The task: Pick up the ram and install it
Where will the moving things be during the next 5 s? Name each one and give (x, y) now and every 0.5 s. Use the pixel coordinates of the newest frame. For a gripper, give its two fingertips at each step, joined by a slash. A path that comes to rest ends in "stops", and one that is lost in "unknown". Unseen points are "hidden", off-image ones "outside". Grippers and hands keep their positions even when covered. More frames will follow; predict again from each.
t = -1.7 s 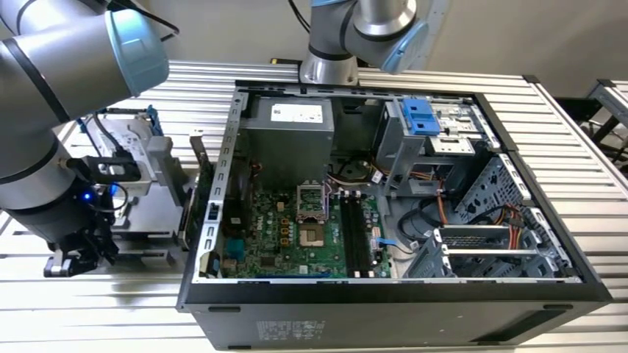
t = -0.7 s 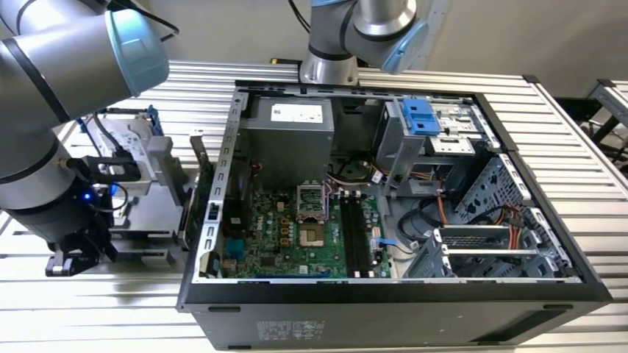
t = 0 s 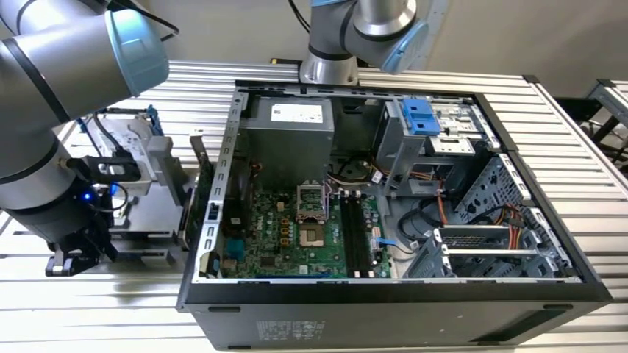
RAM stick: (112, 256) (111, 255) (110, 254) (109, 253) (107, 251) (105, 249) (104, 248) (103, 246) (102, 244) stops
gripper: (105, 257)/(105, 257) (105, 257)/(105, 257) (104, 256)/(104, 256) (102, 254)/(102, 254) (101, 252)/(101, 252) (100, 251)/(100, 251) (98, 249)/(98, 249) (97, 248)/(97, 248) (95, 245)/(95, 245) stops

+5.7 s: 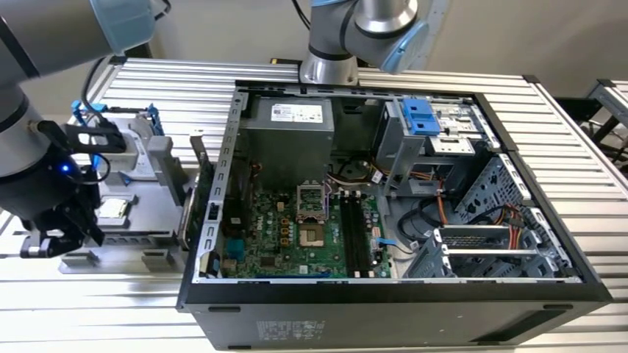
RAM stick: (98, 240) (97, 238) (95, 236) (93, 234) (92, 232) (90, 229) (88, 226) (86, 223) (83, 219) (81, 215) (78, 212)
gripper: (92, 241)/(92, 241) (91, 239)/(91, 239) (89, 237)/(89, 237) (87, 235)/(87, 235) (84, 231)/(84, 231) (81, 228)/(81, 228) (79, 225)/(79, 225) (76, 222)/(76, 222) (73, 218)/(73, 218) (70, 215)/(70, 215) (67, 211)/(67, 211)

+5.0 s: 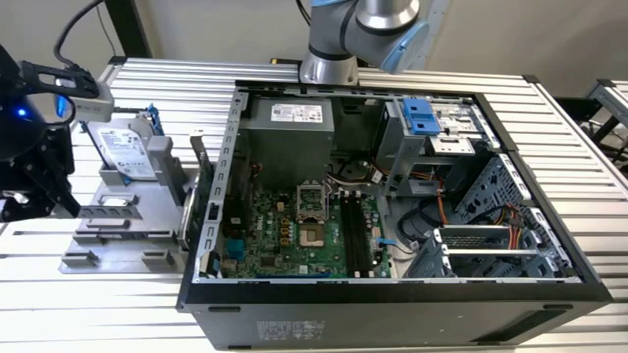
RAM stick: (78, 212) (76, 208) (74, 204) (71, 200) (68, 196) (66, 193) (62, 188) (59, 183) (56, 178) (53, 173) (49, 167)
gripper: (67, 211)/(67, 211) (64, 208)/(64, 208) (61, 204)/(61, 204) (57, 200)/(57, 200) (54, 195)/(54, 195) (50, 191)/(50, 191) (46, 186)/(46, 186) (42, 181)/(42, 181) (37, 176)/(37, 176) (33, 170)/(33, 170) (28, 165)/(28, 165)

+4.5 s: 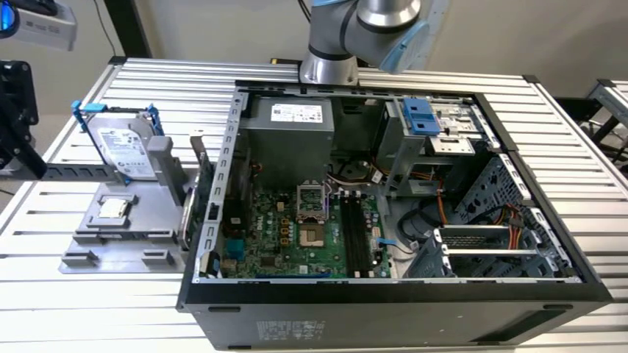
RAM stick: (53, 173) (49, 167) (46, 164) (44, 162) (44, 162) (46, 162) (55, 162) (67, 162) (77, 162) (87, 162) (97, 163)
gripper: (33, 170)/(33, 170) (28, 165)/(28, 165) (24, 161)/(24, 161) (24, 160)/(24, 160) (24, 160)/(24, 160) (25, 160)/(25, 160) (38, 160)/(38, 160) (50, 160)/(50, 160) (60, 160)/(60, 160) (72, 161)/(72, 161) (82, 161)/(82, 161)

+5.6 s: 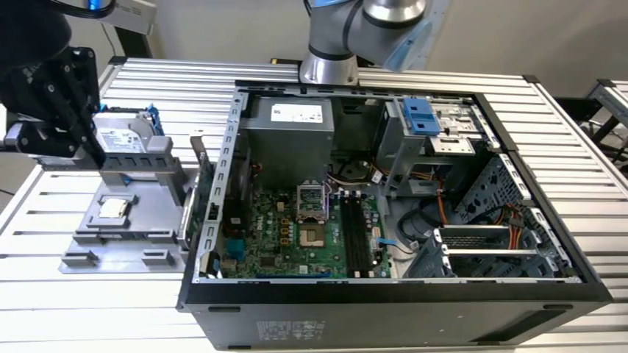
RAM stick: (109, 163) (121, 163) (129, 163) (138, 163) (148, 163) (159, 163) (170, 164) (180, 164) (192, 164) (204, 164) (217, 164)
gripper: (95, 161)/(95, 161) (106, 161)/(106, 161) (116, 161)/(116, 161) (126, 161)/(126, 161) (136, 162)/(136, 162) (146, 162)/(146, 162) (157, 162)/(157, 162) (167, 162)/(167, 162) (179, 162)/(179, 162) (191, 162)/(191, 162) (205, 163)/(205, 163)

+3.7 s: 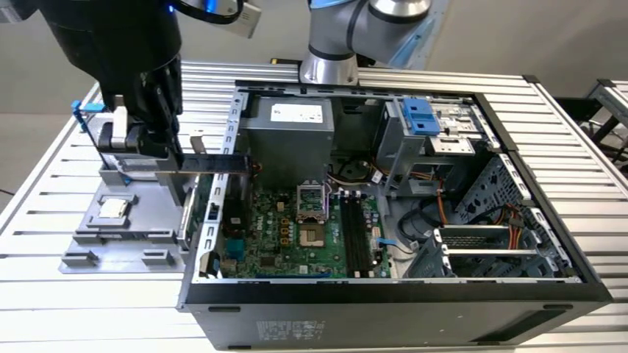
RAM stick: (185, 164) (197, 164) (209, 164) (222, 164) (234, 164) (247, 164) (259, 164) (273, 164) (287, 164) (301, 164) (317, 164)
gripper: (173, 162)/(173, 162) (183, 162)/(183, 162) (197, 162)/(197, 162) (211, 163)/(211, 163) (223, 163)/(223, 163) (238, 163)/(238, 163) (252, 163)/(252, 163) (265, 163)/(265, 163) (280, 164)/(280, 164) (294, 164)/(294, 164) (306, 164)/(306, 164)

